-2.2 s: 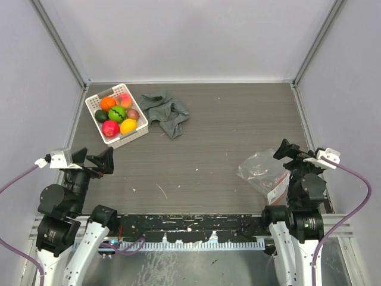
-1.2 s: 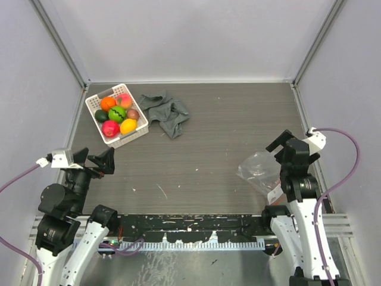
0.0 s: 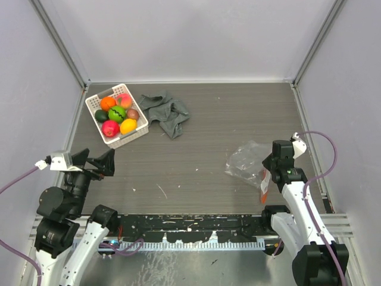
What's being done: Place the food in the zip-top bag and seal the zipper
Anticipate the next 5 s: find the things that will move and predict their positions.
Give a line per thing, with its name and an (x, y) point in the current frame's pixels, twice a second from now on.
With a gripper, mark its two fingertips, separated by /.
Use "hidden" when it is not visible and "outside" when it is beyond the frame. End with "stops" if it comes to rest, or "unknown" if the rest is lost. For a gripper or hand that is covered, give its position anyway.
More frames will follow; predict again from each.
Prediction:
clear zip-top bag with orange zipper: (251, 167) (240, 159) (226, 152) (208, 155) (196, 157) (197, 158) (198, 157) (196, 152) (196, 148) (195, 149) (192, 150)
robot's left gripper: (90, 148)/(113, 147) (114, 146)/(133, 145) (144, 154)/(157, 150) (156, 141)/(169, 138) (175, 143)/(185, 144) (184, 148)/(189, 149) (188, 148)/(189, 148) (182, 144)/(183, 144) stops
robot's right gripper: (268, 160)/(270, 162) (259, 151)/(260, 151) (236, 145)/(237, 145) (214, 143)/(214, 143) (203, 147)/(203, 147) (201, 148)/(201, 147) (201, 150)/(202, 149) (208, 145)/(218, 138) (208, 138)/(225, 139) (214, 136)/(233, 131) (203, 150)/(214, 137)

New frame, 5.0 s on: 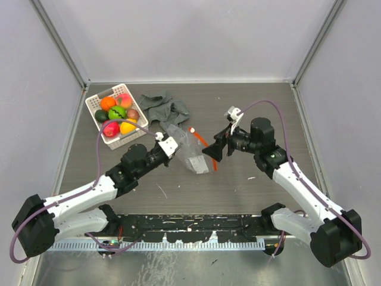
clear zip-top bag with orange zipper: (192, 150) (196, 151) (203, 151) (203, 146) (203, 140) (200, 138) (198, 136) (200, 140) (201, 143) stops
robot's left gripper: (182, 144)/(182, 144) (183, 145)/(183, 145) (178, 142)/(179, 142) (176, 140)/(182, 142) (164, 141)/(179, 143) (173, 143)/(186, 143) (178, 143)/(188, 142) (179, 143)/(185, 142) (182, 143)/(183, 143) (181, 144)/(181, 144) (180, 146)/(181, 146)
robot's right gripper: (203, 150)/(214, 137) (200, 158)/(203, 151) (205, 152)/(205, 152) (205, 149)/(205, 148) (201, 146)/(202, 145) (190, 147)/(191, 147) (185, 148)/(186, 147) (183, 149)/(183, 149) (181, 151)/(183, 149) (186, 153)/(196, 145) (197, 161)/(207, 154)

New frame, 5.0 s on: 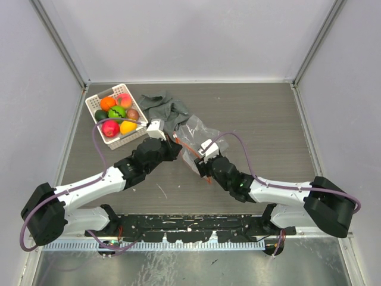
clear zip-top bag with orange zipper: (200, 144) (200, 144) (200, 144) (199, 144) (197, 143) (202, 140) (211, 136) (215, 134) (220, 138) stops
robot's left gripper: (180, 145)/(181, 145) (179, 148)/(182, 148) (178, 152)/(187, 151) (178, 156)/(179, 156) (174, 156)/(175, 156) (175, 154)/(178, 154) (171, 146)/(185, 145) (140, 134)/(157, 130) (122, 119)/(142, 117) (123, 121)/(140, 123) (124, 128)/(138, 129)
robot's right gripper: (197, 161)/(207, 154) (202, 154)/(202, 154) (195, 152)/(196, 152) (198, 150)/(198, 150) (212, 144)/(213, 144) (215, 140)/(215, 140) (216, 138)/(217, 138) (217, 132)/(217, 132) (218, 137)/(218, 137) stops

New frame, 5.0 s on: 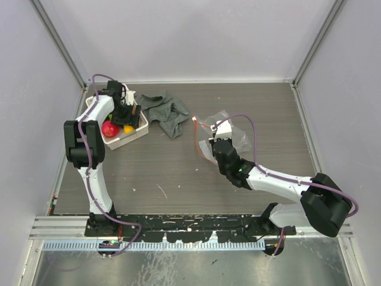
clear zip-top bag with orange zipper: (222, 136) (221, 136) (221, 136) (220, 136) (220, 137) (218, 138) (216, 139) (214, 139) stops
yellow lemon: (129, 127) (129, 127) (128, 127) (131, 128) (153, 140) (175, 150) (191, 152) (192, 151) (191, 149) stops
robot's left gripper: (124, 128)/(138, 129) (128, 131)/(140, 132) (123, 126)/(136, 126) (125, 127)/(138, 122) (149, 138)/(161, 131) (175, 146)/(186, 140) (187, 149)/(198, 142) (187, 147)/(198, 139) (187, 147)/(197, 138) (189, 145)/(199, 136) (186, 145)/(197, 136)
robot's right gripper: (218, 138)/(218, 138) (217, 138)/(217, 138) (217, 138)/(217, 138) (216, 138)/(217, 138) (215, 139)/(216, 139) (213, 139)/(214, 139) (211, 140)/(211, 140) (208, 140)/(209, 140) stops

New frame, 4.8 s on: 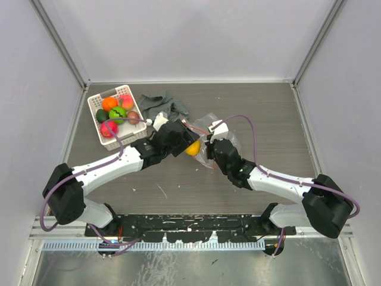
yellow lemon: (192, 147) (193, 148) (194, 152) (196, 151) (198, 154) hidden hidden hidden hidden hidden hidden
robot's left gripper: (186, 145)/(197, 136) (188, 145)/(199, 137) (188, 149)/(199, 141) (189, 148)/(201, 141) (186, 148)/(201, 139) (180, 147)/(196, 139) (154, 145)/(170, 137) (111, 131)/(132, 122) (104, 123)/(126, 122) (105, 129)/(125, 129) (105, 129)/(124, 128)

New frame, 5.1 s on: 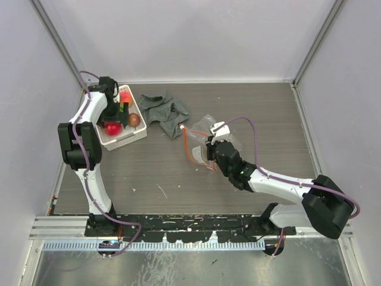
clear zip-top bag with orange zipper: (211, 142) (211, 142) (211, 142) (211, 142) (211, 142) (211, 142) (208, 144) (202, 147) (195, 150) (193, 151) (192, 153)
red apple: (112, 127) (114, 128) (116, 130) (116, 129) (115, 125) (127, 133) (146, 136) (163, 137) (177, 140) (184, 148) (183, 149)
robot's left gripper: (105, 128)/(125, 127) (107, 127)/(126, 127) (108, 131)/(126, 130) (108, 133)/(124, 131) (106, 127)/(122, 122) (119, 136)/(134, 129) (139, 140)/(152, 134) (157, 140)/(169, 136) (171, 141)/(183, 140) (177, 150)/(190, 150) (175, 152)/(190, 154)
robot's right gripper: (207, 142)/(207, 141) (207, 142)/(207, 141) (207, 142)/(207, 142) (207, 142)/(207, 142) (207, 142)/(207, 142) (207, 141)/(207, 141) (205, 141)/(205, 141) (202, 140)/(202, 140) (198, 144)/(198, 144) (197, 143)/(198, 143) (195, 145)/(195, 145)

